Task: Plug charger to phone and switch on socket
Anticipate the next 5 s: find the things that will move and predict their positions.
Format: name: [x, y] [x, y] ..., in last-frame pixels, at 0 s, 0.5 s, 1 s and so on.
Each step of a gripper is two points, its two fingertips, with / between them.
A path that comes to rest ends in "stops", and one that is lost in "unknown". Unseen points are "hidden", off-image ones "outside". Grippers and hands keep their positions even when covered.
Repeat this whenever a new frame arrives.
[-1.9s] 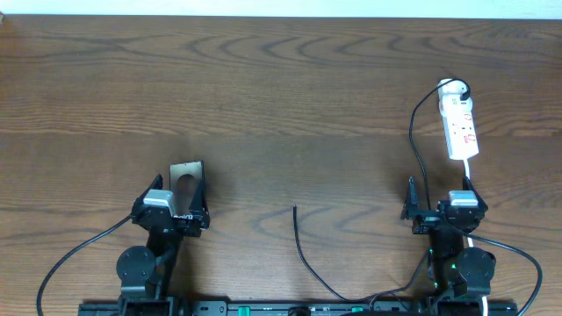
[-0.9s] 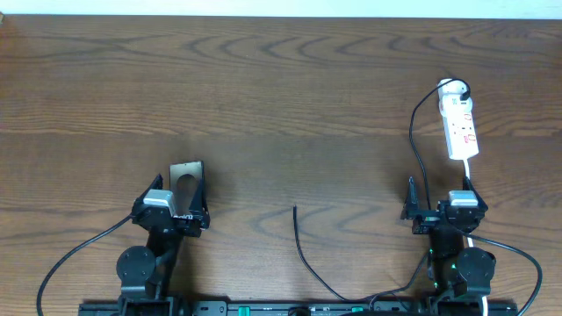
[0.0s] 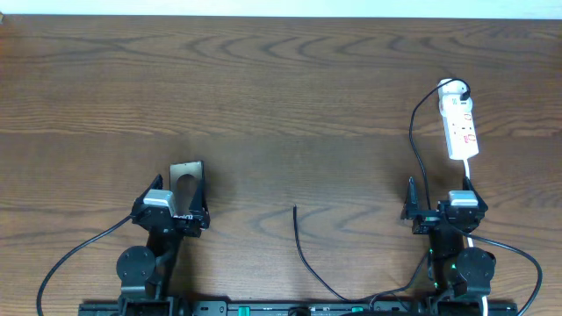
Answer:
robot's left gripper: [166, 178]/[203, 182] [166, 178]/[203, 182] [166, 178]/[203, 182] [166, 178]/[203, 182] [166, 178]/[203, 182] [166, 178]/[203, 182] [165, 177]/[202, 181] [164, 148]/[201, 150] [152, 134]/[191, 133] [156, 157]/[192, 155] [152, 158]/[196, 156]

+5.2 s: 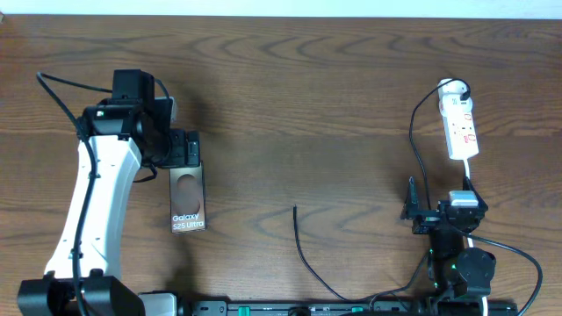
robot's left gripper: [152, 159]/[197, 157] [158, 181]/[201, 177] [164, 202]/[205, 197] [164, 197]/[205, 192] [166, 201]/[206, 198] [166, 196]/[206, 194] [167, 194]/[207, 192] [170, 192]/[210, 193] [171, 194]/[211, 194] [168, 194]/[207, 194] [168, 199]/[208, 198]

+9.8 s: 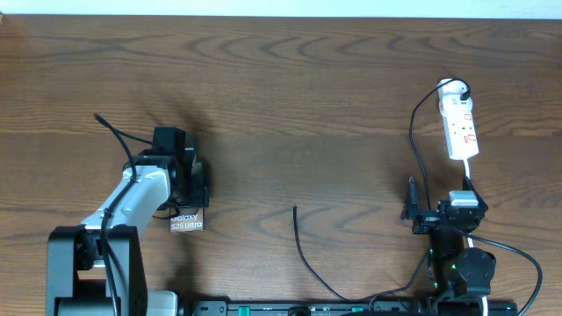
Galaxy smartphone: [186, 197] [186, 197] [186, 197] [186, 196] [187, 193] [186, 190] [186, 190] [186, 191] [194, 190] [221, 174] [250, 151]
robot's left gripper: [175, 201]/[203, 200] [175, 201]/[203, 200] [175, 200]/[203, 199] [176, 201]/[204, 200] [175, 195]/[203, 193] [174, 194]/[202, 193] [174, 194]/[202, 193] [173, 195]/[201, 194] [177, 196]/[205, 195] [213, 183]/[236, 177] [251, 152]/[259, 136]

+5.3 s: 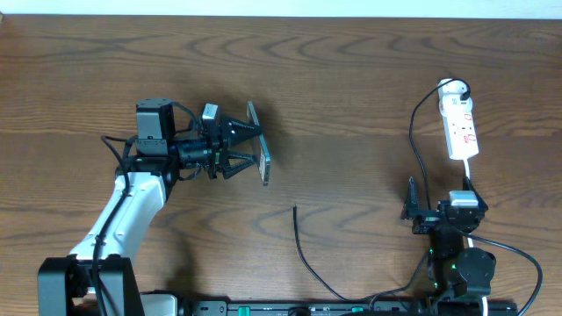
robot's left gripper: [256, 154]/[260, 131] [260, 160]/[260, 130] [263, 165]/[262, 133] [263, 168]/[262, 134] [264, 163]/[262, 128] [264, 162]/[262, 128] [262, 153]/[259, 119] [258, 145]/[253, 113] [256, 150]/[252, 118] [252, 162]/[250, 131] [262, 168]/[263, 137]
robot's right gripper: [412, 179]/[462, 179] [412, 179]/[462, 179] [412, 179]/[462, 179] [412, 179]/[462, 179] [412, 179]/[462, 179] [395, 183]/[440, 176] [387, 176]/[430, 162] [355, 142]/[375, 135] [323, 145]/[331, 141] [307, 162]/[319, 154] [289, 173]/[306, 164]

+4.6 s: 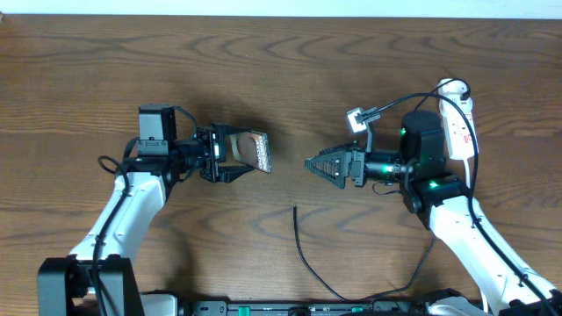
Galaxy smartphone: [251, 150] [262, 155] [268, 159] [275, 162] [284, 167] [285, 168] [287, 169] [289, 171] stops
robot's left gripper: [252, 162]/[250, 131] [263, 168]/[264, 137] [268, 171]/[270, 141] [270, 172]/[273, 142] [280, 179]/[284, 149] [280, 179]/[285, 149] [284, 182]/[288, 152] [287, 185]/[293, 155] [287, 185]/[293, 155] [286, 184]/[291, 154] [289, 186]/[295, 156]
robot's right gripper: [306, 163]/[319, 156] [286, 175]/[305, 166] [280, 176]/[303, 167] [276, 171]/[301, 166] [270, 174]/[295, 170] [276, 175]/[298, 172] [275, 175]/[296, 173] [278, 176]/[294, 175] [279, 177]/[295, 175] [283, 177]/[298, 175] [286, 179]/[297, 178]

